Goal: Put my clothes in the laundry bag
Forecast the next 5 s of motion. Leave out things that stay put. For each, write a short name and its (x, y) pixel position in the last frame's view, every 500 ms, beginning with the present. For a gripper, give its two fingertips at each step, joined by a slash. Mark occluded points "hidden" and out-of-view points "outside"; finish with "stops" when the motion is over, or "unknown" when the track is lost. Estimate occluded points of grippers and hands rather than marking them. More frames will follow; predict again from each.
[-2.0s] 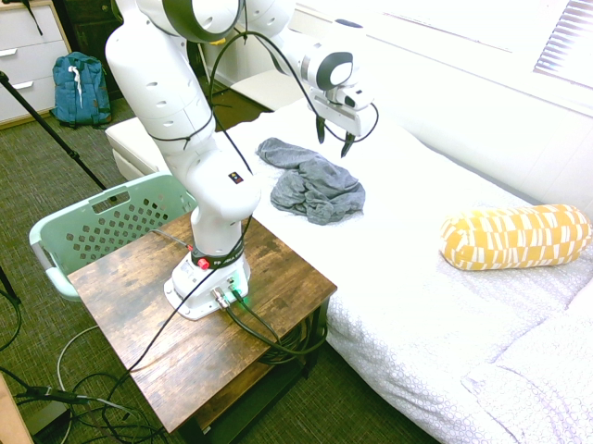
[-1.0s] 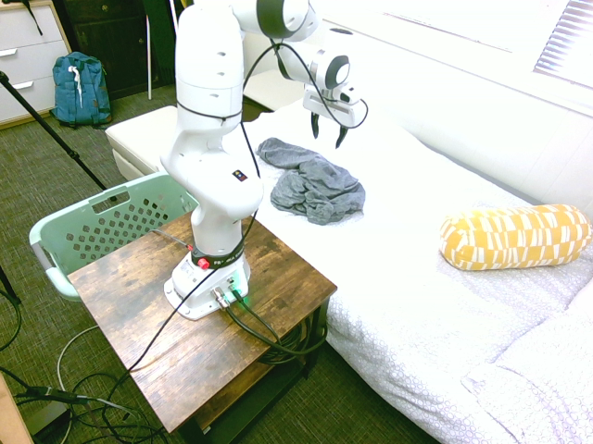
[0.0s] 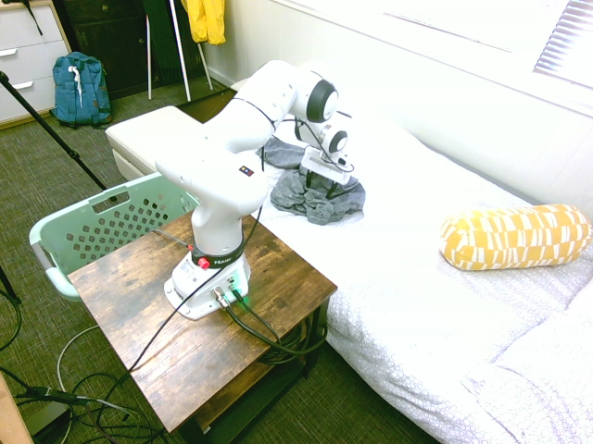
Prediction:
gray garment: (313, 182) (313, 183) (313, 183) (313, 183) (309, 182) (292, 177) (276, 172) (255, 172) (226, 182) (201, 192) (228, 192)
robot gripper: (307, 189)/(327, 198) (306, 196)/(326, 205) (309, 199)/(322, 205) (313, 201)/(318, 203) (305, 194)/(310, 196) (275, 170)/(280, 171) (245, 145)/(250, 147) (210, 135)/(215, 136) (165, 154)/(170, 154) (124, 171)/(131, 169) (140, 159)/(162, 157)

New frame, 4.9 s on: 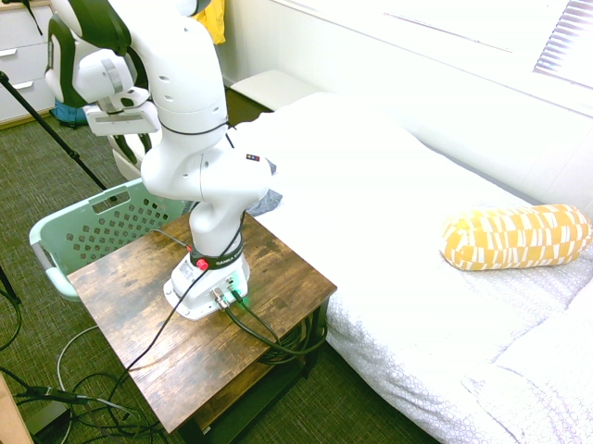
gray garment: (228, 192) (228, 192) (228, 192) (228, 192) (228, 192) (228, 192) (228, 192) (228, 192) (228, 190) (218, 195) (200, 206)
robot gripper: (131, 163)/(153, 160) (203, 133)/(224, 138) (215, 149)/(237, 154) (224, 167)/(245, 173) (229, 181)/(250, 187) (229, 185)/(250, 192) (232, 190)/(248, 195) (237, 192)/(244, 195) (240, 184)/(245, 186) (225, 183)/(232, 184) (199, 190)/(208, 191)

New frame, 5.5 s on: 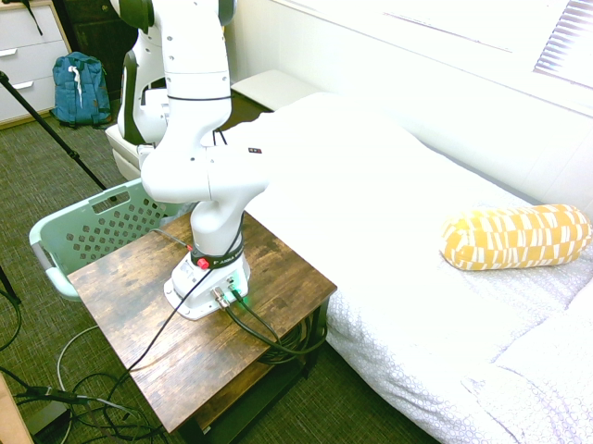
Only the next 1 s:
robot gripper: (170, 197)/(183, 198) (184, 178)/(208, 180) (263, 147)/(286, 153)

